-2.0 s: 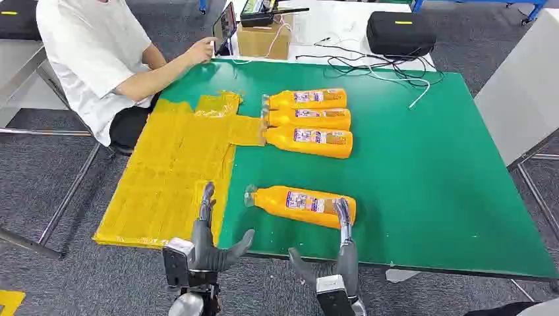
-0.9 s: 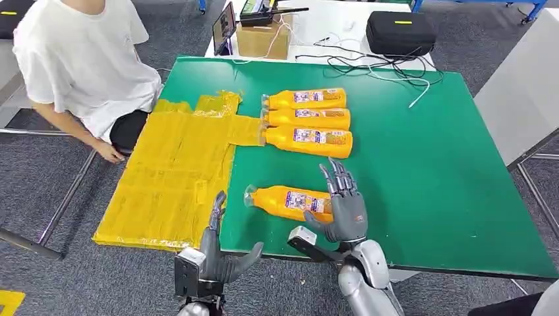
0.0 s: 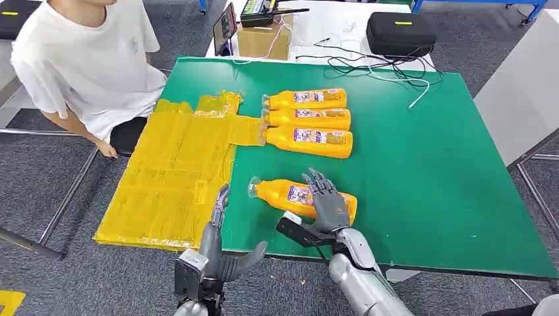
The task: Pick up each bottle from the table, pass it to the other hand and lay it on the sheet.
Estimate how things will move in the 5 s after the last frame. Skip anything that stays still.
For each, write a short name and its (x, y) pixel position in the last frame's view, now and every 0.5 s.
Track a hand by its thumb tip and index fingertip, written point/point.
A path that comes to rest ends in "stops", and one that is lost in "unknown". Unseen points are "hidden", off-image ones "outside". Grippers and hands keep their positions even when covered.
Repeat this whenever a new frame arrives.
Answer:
orange detergent bottle: (304, 200) (304, 200) (305, 193) (307, 186) (309, 179) (303, 176) (273, 198) (210, 226) stops
left robot hand: (265, 243)/(226, 185) (261, 244)/(223, 187) (262, 246)/(225, 186) (264, 245)/(228, 185) (260, 235)/(224, 180) (235, 229)/(195, 188) (235, 240)/(204, 195) (243, 247)/(220, 188) (241, 247)/(222, 187) (238, 252)/(226, 200) (234, 248)/(222, 203)
right robot hand: (296, 219)/(303, 175) (299, 230)/(307, 182) (307, 217)/(321, 178) (315, 207)/(333, 175) (316, 206)/(332, 179) (307, 217)/(327, 185) (283, 237)/(300, 198) (242, 262)/(242, 213) (241, 267)/(241, 211) (243, 280)/(248, 216) (256, 286)/(264, 219)
human hand (person in white T-shirt) on the left: (116, 151)/(114, 158) (109, 148)/(107, 155) (111, 151)/(109, 158) (112, 154)/(111, 161) (115, 157)/(113, 164) (121, 156)/(118, 166) (136, 127)/(135, 142) (178, 94)/(183, 101) (237, 108)/(251, 103) (276, 128)/(294, 127) (294, 139)/(315, 141)
human hand (person in white T-shirt) on the right: outside outside outside outside outside outside outside (131, 98)/(138, 113) outside (140, 123)/(134, 133) (141, 123)/(135, 133)
human hand with red bead bracelet: outside outside outside outside outside outside outside outside outside (556, 192)/(529, 203) (548, 176)/(499, 176)

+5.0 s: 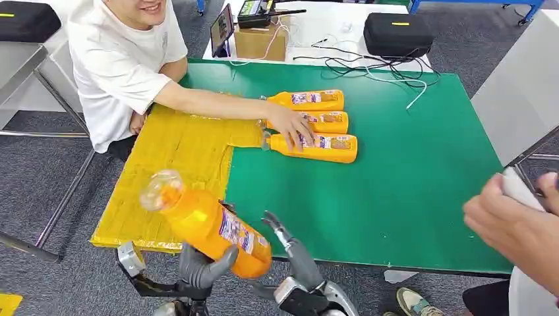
orange detergent bottle: (212, 228) (202, 218) (190, 204) (193, 196) (194, 200) (182, 146) (185, 120) stops
orange detergent bottle: (312, 147) (319, 180) (321, 213) (322, 223) (322, 223) (322, 223) (322, 223) (322, 222) (321, 196) (324, 189) (326, 182)
white handheld controller: (522, 196) (463, 195) (460, 195) (516, 151) hidden hidden hidden hidden hidden hidden hidden
left robot hand: (234, 248)/(222, 203) (210, 238)/(203, 196) (198, 222)/(188, 182) (202, 211)/(194, 174) (210, 213)/(169, 168) (209, 194)/(148, 147) (193, 208)/(114, 163) (205, 219)/(132, 173) (238, 227)/(185, 170) (239, 227)/(193, 175) (241, 227)/(201, 180)
right robot hand: (256, 286)/(264, 219) (293, 274)/(297, 211) (311, 264)/(310, 204) (308, 262)/(304, 205) (287, 275)/(296, 209) (274, 276)/(286, 210) (329, 249)/(340, 202) (339, 244)/(346, 196) (337, 218)/(344, 182) (332, 217)/(346, 182) (328, 216)/(347, 182)
human hand (person in white T-shirt) on the left: (294, 139)/(315, 141) (300, 172)/(322, 173) (302, 197)/(328, 196) (210, 131)/(222, 127) (145, 191)/(138, 219) (147, 131)/(143, 160) (101, 51)/(107, 38) (72, 7)/(66, 0) stops
human hand with red bead bracelet: (548, 176)/(499, 176) (481, 171)/(437, 169) (479, 169)/(431, 166) (539, 140)/(484, 130) outside outside outside outside outside outside outside

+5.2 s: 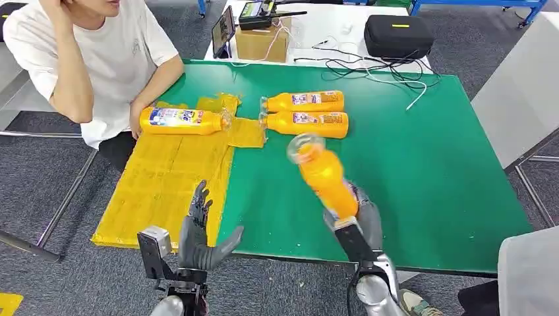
orange detergent bottle: (327, 179) (306, 184) (286, 190) (236, 211) (206, 224) (209, 210) (204, 186) (187, 189) (176, 192) (180, 187) (183, 183)
orange detergent bottle: (305, 123) (305, 123) (305, 123) (305, 123) (305, 123) (306, 124) (307, 124) (311, 135) (314, 173) (315, 218) (315, 220)
white handheld controller: hidden hidden hidden hidden hidden hidden (536, 166) (508, 174) (494, 178) (504, 173) hidden
left robot hand: (241, 227)/(204, 182) (256, 246)/(227, 192) (272, 264)/(250, 203) (263, 252)/(232, 192) (249, 237)/(220, 185) (241, 222)/(224, 187) (235, 205)/(190, 190) (205, 205)/(176, 183) (184, 201)/(174, 174) (193, 192)/(179, 165) (197, 190)/(178, 151)
right robot hand: (326, 216)/(348, 182) (307, 220)/(330, 184) (288, 224)/(312, 186) (256, 242)/(262, 198) (236, 254)/(234, 204) (238, 259)/(235, 196) (252, 277)/(247, 208) (260, 270)/(263, 211) (264, 260)/(273, 208) (268, 256)/(275, 206) (269, 256)/(279, 206)
human hand (person in white T-shirt) on the left: (67, 8)/(63, 0) (68, 7)/(63, 0) (68, 7)/(63, 0) (126, 37)/(127, 29) (229, 90)/(242, 82) (276, 116)/(294, 113) (278, 118)/(297, 116) (285, 129)/(304, 126) (287, 163)/(309, 160) (272, 174)/(292, 169) (225, 140)/(235, 140)
human hand (person in white T-shirt) on the right: (142, 118)/(136, 138) (142, 118)/(136, 138) (142, 118)/(136, 137) (142, 116)/(136, 132) (142, 113)/(137, 128) (141, 111)/(136, 127) (141, 111)/(136, 127) (141, 112)/(136, 127) (142, 114)/(137, 128) (146, 114)/(141, 127) (148, 112)/(142, 126)
human hand with red bead bracelet: outside outside outside outside outside outside (554, 140)/(503, 161) (519, 138)/(468, 159) (502, 131)/(448, 155) (531, 100)/(488, 122) (556, 65)/(535, 79)

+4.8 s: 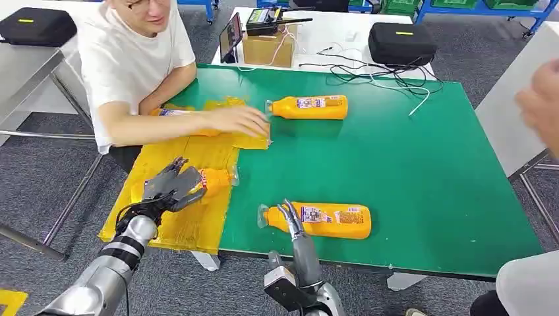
orange detergent bottle: (183, 185) (182, 179) (180, 156) (179, 141) stops
orange detergent bottle: (316, 220) (314, 219) (314, 219) (315, 228) (317, 243) (318, 247) (318, 245) (318, 244) stops
left robot hand: (204, 190)/(183, 158) (186, 190)/(171, 140) (199, 182)/(187, 137) (229, 193)/(211, 152) (258, 220)/(230, 171) (268, 231)/(235, 177) (266, 230)/(231, 174) (263, 230)/(226, 172) (260, 231)/(221, 171) (257, 232)/(216, 170) (255, 233)/(213, 170)
right robot hand: (273, 253)/(279, 205) (264, 261)/(280, 208) (295, 249)/(297, 203) (321, 232)/(312, 191) (325, 220)/(321, 177) (329, 205)/(325, 161) (332, 189)/(328, 143) (327, 189)/(323, 141) (307, 216)/(308, 162) (287, 242)/(292, 182) (282, 259)/(288, 198)
human hand (person in white T-shirt) on the left: (254, 131)/(270, 122) (182, 153)/(182, 166) (150, 142)/(150, 164) (143, 129)/(147, 149) (136, 131)/(139, 145) stops

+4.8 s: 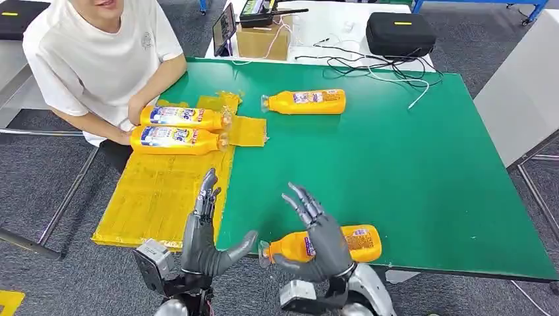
orange detergent bottle: (322, 246) (322, 246) (322, 246) (323, 245) (325, 241) (325, 243) (326, 245) (324, 238) (319, 225) (314, 212) (291, 209)
left robot hand: (255, 232)/(213, 169) (255, 234)/(213, 170) (255, 235)/(212, 171) (255, 237)/(213, 173) (255, 241)/(215, 178) (257, 242)/(218, 179) (256, 240)/(218, 177) (254, 240)/(217, 177) (257, 249)/(224, 183) (260, 258)/(231, 189) (267, 266)/(236, 203)
right robot hand: (275, 258)/(283, 195) (292, 261)/(296, 203) (308, 265)/(308, 211) (318, 266)/(320, 216) (330, 264)/(338, 216) (342, 263)/(349, 219) (349, 262)/(353, 221) (345, 255)/(353, 216) (331, 248)/(347, 204) (316, 240)/(342, 193) (293, 242)/(319, 189)

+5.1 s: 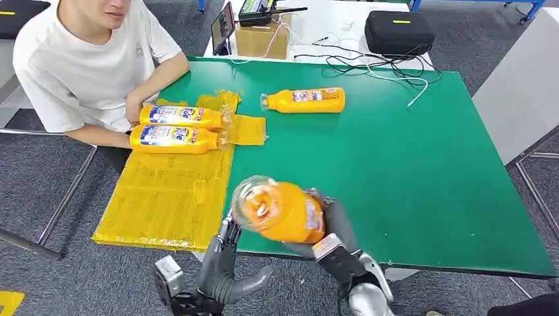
orange detergent bottle: (281, 211) (238, 225) (210, 246) (185, 223) (180, 210) (168, 206) (156, 202) (148, 198) (156, 190) (159, 189) (172, 192)
orange detergent bottle: (304, 100) (304, 100) (304, 100) (304, 100) (304, 100) (305, 101) (306, 102) (314, 118) (311, 195) (308, 213) (308, 211)
left robot hand: (270, 267)/(236, 208) (274, 264)/(238, 214) (254, 265)/(236, 196) (224, 247)/(213, 202) (219, 232)/(206, 191) (197, 227)/(182, 188) (175, 222)/(159, 184) (158, 216)/(141, 180) (174, 202)/(161, 169) (179, 199)/(167, 165) (197, 195)/(173, 159)
right robot hand: (286, 244)/(309, 190) (260, 255)/(273, 200) (248, 260)/(245, 213) (229, 262)/(217, 203) (225, 264)/(230, 207) (242, 261)/(241, 209) (258, 258)/(252, 211) (273, 255)/(261, 211) (276, 251)/(264, 209) stops
human hand (person in white T-shirt) on the left: (133, 136)/(136, 145) (133, 136)/(136, 145) (133, 136)/(136, 145) (133, 136)/(136, 145) (133, 136)/(136, 145) (189, 124)/(198, 127) (246, 112)/(260, 109) (294, 117)/(315, 111) (291, 173)/(311, 171) (181, 116)/(192, 113) (120, 164)/(119, 183)
human hand (person in white T-shirt) on the right: (141, 106)/(134, 123) (141, 106)/(134, 123) (141, 106)/(134, 123) (141, 106)/(134, 123) (141, 106)/(134, 123) (141, 107)/(135, 123) (142, 107)/(135, 123) (143, 107)/(137, 123) (148, 111)/(142, 124) (147, 109)/(138, 120) (131, 28)/(122, 26)
human hand with red bead bracelet: outside outside outside outside outside outside outside (552, 165)/(496, 170) (558, 154)/(530, 165) outside outside

